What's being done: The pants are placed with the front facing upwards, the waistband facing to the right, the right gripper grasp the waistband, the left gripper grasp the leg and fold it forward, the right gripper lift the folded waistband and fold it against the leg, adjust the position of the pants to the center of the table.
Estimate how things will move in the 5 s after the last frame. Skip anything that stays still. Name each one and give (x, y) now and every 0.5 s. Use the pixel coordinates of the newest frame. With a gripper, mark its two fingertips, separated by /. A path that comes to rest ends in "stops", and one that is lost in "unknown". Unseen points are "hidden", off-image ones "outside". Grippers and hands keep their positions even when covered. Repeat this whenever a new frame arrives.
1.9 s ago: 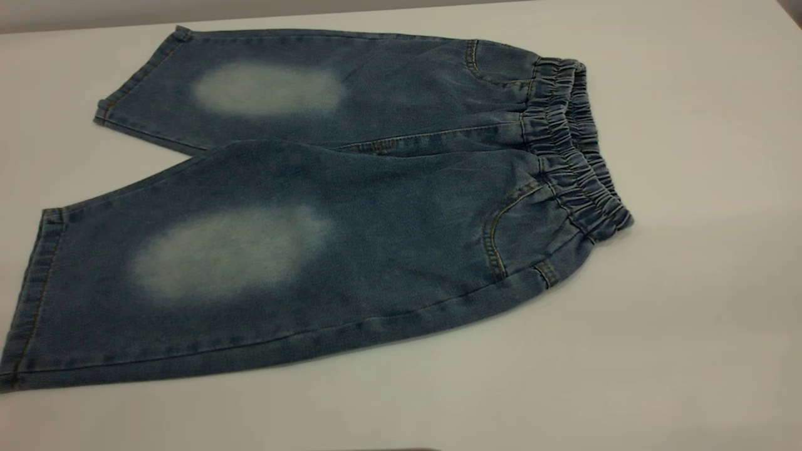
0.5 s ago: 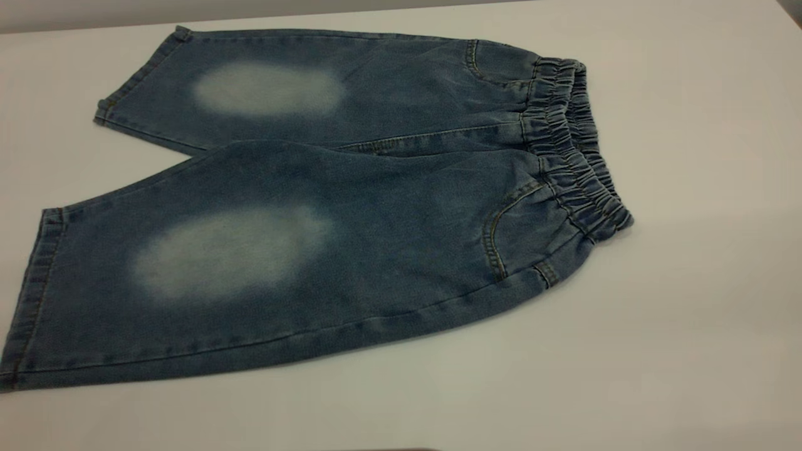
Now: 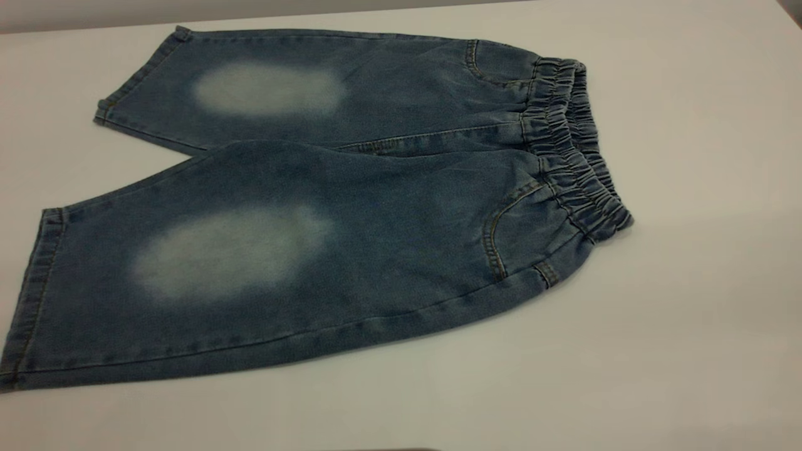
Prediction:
left gripper: outside outside outside outside outside (1, 181)/(4, 162) (22, 234)/(83, 215) (42, 252)/(114, 233) (42, 251)/(115, 232) (43, 248)/(115, 229) (26, 256)/(102, 241)
right gripper: outside outside outside outside outside (724, 94)/(799, 138) (653, 161)/(717, 200) (614, 189)/(669, 227) (587, 179)/(634, 224) (574, 184)/(615, 229) (581, 207)/(608, 233)

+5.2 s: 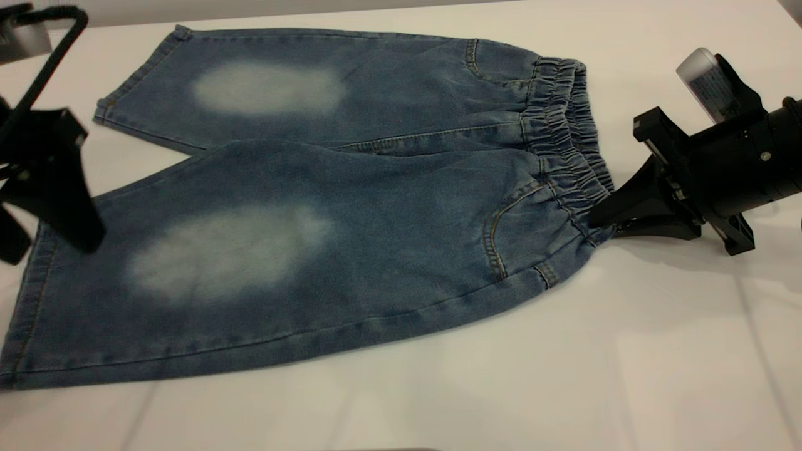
blue denim pants: (318, 200) (318, 200) (318, 200) (318, 200) (318, 201) (318, 202) (332, 183) (342, 163) (351, 143) (375, 130) (408, 120)
left gripper: (15, 262)/(93, 251) (1, 350)/(4, 336) (0, 383)/(17, 368) (14, 389)/(34, 382) (25, 394)/(38, 387) (9, 397)/(23, 390) outside outside (38, 70)/(50, 65) (99, 51)/(110, 46) (156, 43)/(166, 39)
right gripper: (589, 220)/(606, 233) (588, 220)/(606, 233) (588, 220)/(606, 233) (588, 220)/(606, 233) (587, 221)/(606, 234) (589, 221)/(608, 235) (622, 199)/(639, 214) (639, 143)/(655, 157) (657, 87)/(671, 99) (643, 69)/(658, 79) (644, 53)/(657, 64)

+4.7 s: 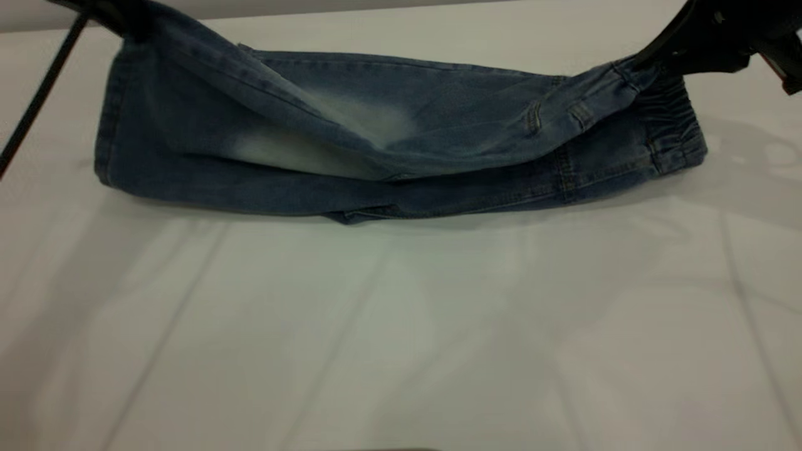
blue denim pants: (386, 127) (425, 115) (444, 108) (448, 105) (455, 99) stops
left gripper: (135, 40)/(145, 35) (172, 46)/(182, 42) (201, 45)/(211, 42) (218, 48)/(227, 45) (226, 53)/(237, 50) (211, 57)/(246, 53) (191, 57)/(245, 53) (184, 63)/(237, 65) (188, 71)/(239, 78) (207, 74)/(258, 81) (212, 75)/(263, 83)
right gripper: (630, 64)/(645, 74) (655, 45)/(667, 57) (663, 44)/(673, 57) (661, 54)/(671, 66) (667, 53)/(677, 65) (666, 37)/(686, 72) (659, 23)/(689, 78) (685, 21)/(730, 68) (722, 64)/(783, 98) (708, 96)/(774, 142) (673, 82)/(732, 133)

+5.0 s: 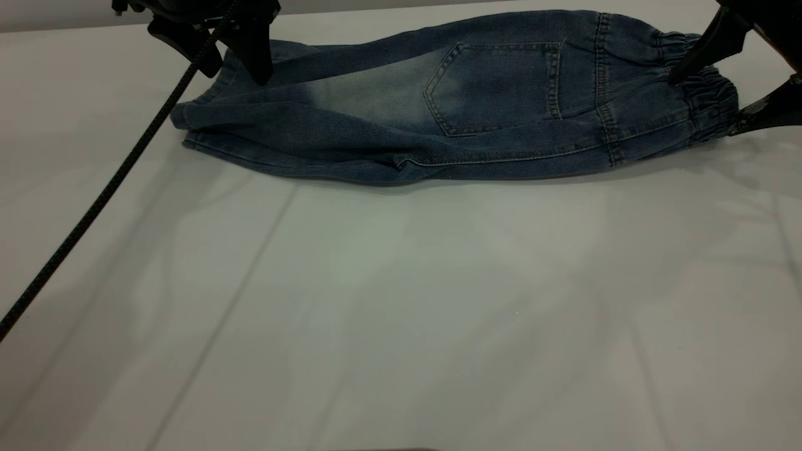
blue denim pants: (460, 99) (459, 99) (457, 95) (443, 88) (460, 101) (461, 104) (444, 103) (435, 102) (446, 107) (454, 111) (442, 115)
left gripper: (212, 75)/(263, 83) (219, 78)/(270, 86) (278, 102)/(329, 111) (363, 134)/(414, 149) (409, 137)/(458, 153) (354, 108)/(404, 124) (325, 122)/(372, 135) (359, 147)/(404, 161) (389, 152)/(433, 165) (341, 78)/(390, 87) outside
right gripper: (670, 80)/(728, 132) (662, 100)/(705, 150) (680, 100)/(696, 112) (672, 1)/(689, 14) outside outside outside outside outside outside outside

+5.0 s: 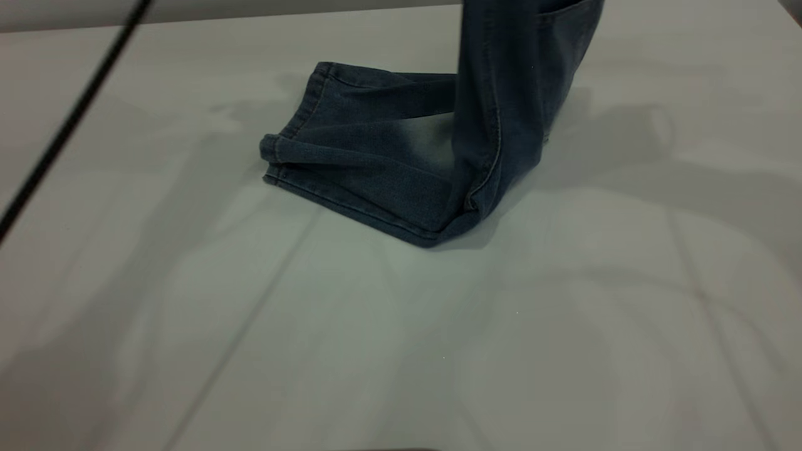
blue denim pants: (442, 115) (427, 120) (418, 123) (403, 130) (388, 135) (379, 133) (370, 133) (370, 135) (370, 135) (369, 137) (368, 148)
right gripper: outside outside (355, 9)/(365, 21) (342, 19)/(352, 31) (326, 33)/(336, 43) (285, 7)/(341, 43) (316, 3)/(380, 31) (338, 58)/(408, 76) (339, 95)/(429, 105) (323, 120)/(439, 126) (316, 167)/(408, 162)

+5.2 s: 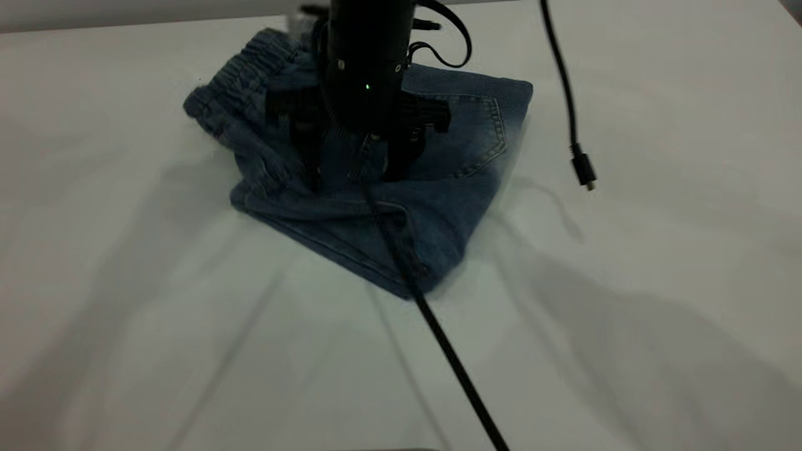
blue denim pants: (367, 154) (389, 169) stops
right gripper: (313, 189)/(393, 179) (356, 204)/(427, 172) (336, 122)/(400, 89) (306, 16)/(375, 0) outside outside outside outside outside outside outside

